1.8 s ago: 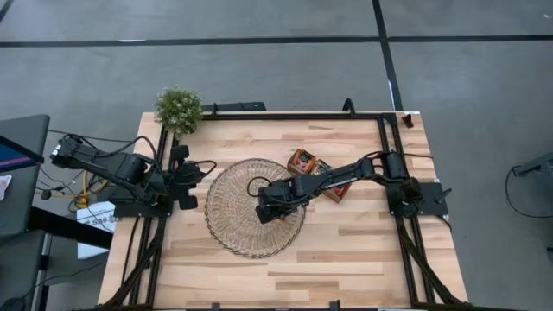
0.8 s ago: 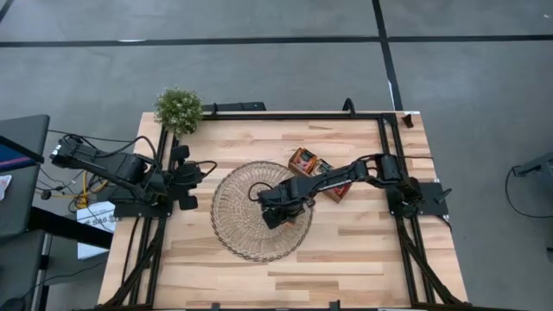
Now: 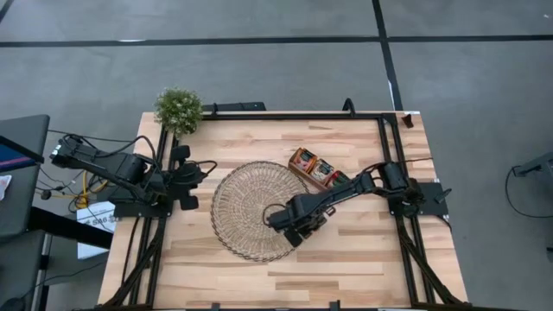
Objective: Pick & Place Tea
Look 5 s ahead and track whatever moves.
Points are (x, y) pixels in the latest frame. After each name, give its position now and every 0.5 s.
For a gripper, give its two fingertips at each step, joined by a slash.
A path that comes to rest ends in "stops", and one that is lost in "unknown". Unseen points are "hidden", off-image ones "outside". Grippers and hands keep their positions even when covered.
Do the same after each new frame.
robot's left gripper: (208, 175)/(208, 175) (209, 175)/(209, 175) (209, 177)/(209, 177) (209, 178)/(209, 178) (209, 178)/(209, 178) (209, 176)/(209, 176) (209, 176)/(209, 176) (210, 176)/(210, 176) (213, 178)/(213, 178) (218, 178)/(218, 178) (218, 178)/(218, 178)
robot's right gripper: (310, 232)/(316, 227) (313, 230)/(319, 226) (309, 228)/(319, 224) (314, 228)/(323, 225) (310, 228)/(317, 226) (317, 228)/(320, 227) (330, 226)/(330, 226) (324, 209)/(324, 209) (312, 157)/(312, 157) (309, 145)/(309, 145) (316, 151)/(316, 151)

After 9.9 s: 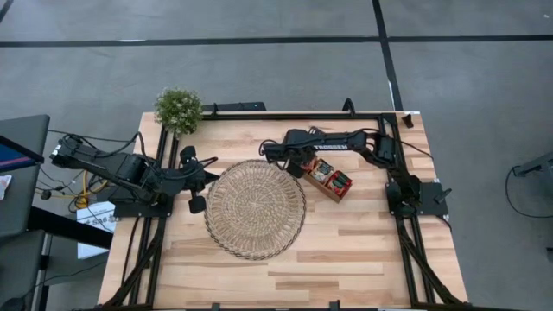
robot's left gripper: (219, 177)/(219, 177) (219, 177)/(219, 177) (219, 177)/(219, 177) (219, 177)/(219, 177) (220, 177)/(220, 177) (220, 177)/(220, 177) (220, 177)/(220, 177) (220, 177)/(220, 177) (224, 177)/(224, 177) (222, 178)/(222, 178) (208, 182)/(208, 182)
robot's right gripper: (310, 154)/(313, 149) (310, 150)/(312, 145) (314, 160)/(315, 155) (311, 161)/(313, 156) (311, 161)/(313, 157) (309, 159)/(310, 155) (312, 152)/(313, 151) (326, 134)/(326, 134) (337, 164)/(337, 164) (351, 180)/(351, 180) (374, 176)/(374, 176)

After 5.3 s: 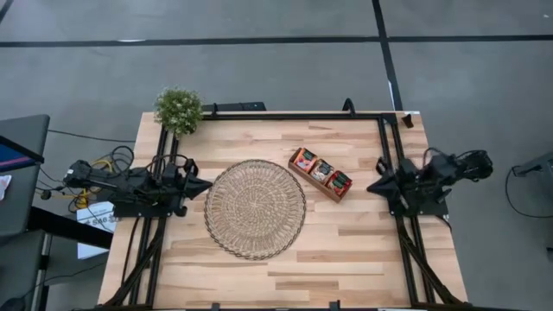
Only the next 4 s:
robot's left gripper: (212, 184)/(212, 184) (213, 176)/(213, 176) (211, 174)/(211, 174) (212, 173)/(212, 173) (215, 174)/(215, 174) stops
robot's right gripper: (367, 188)/(367, 188) (362, 194)/(362, 194) (359, 199)/(359, 199) (360, 206)/(360, 206) stops

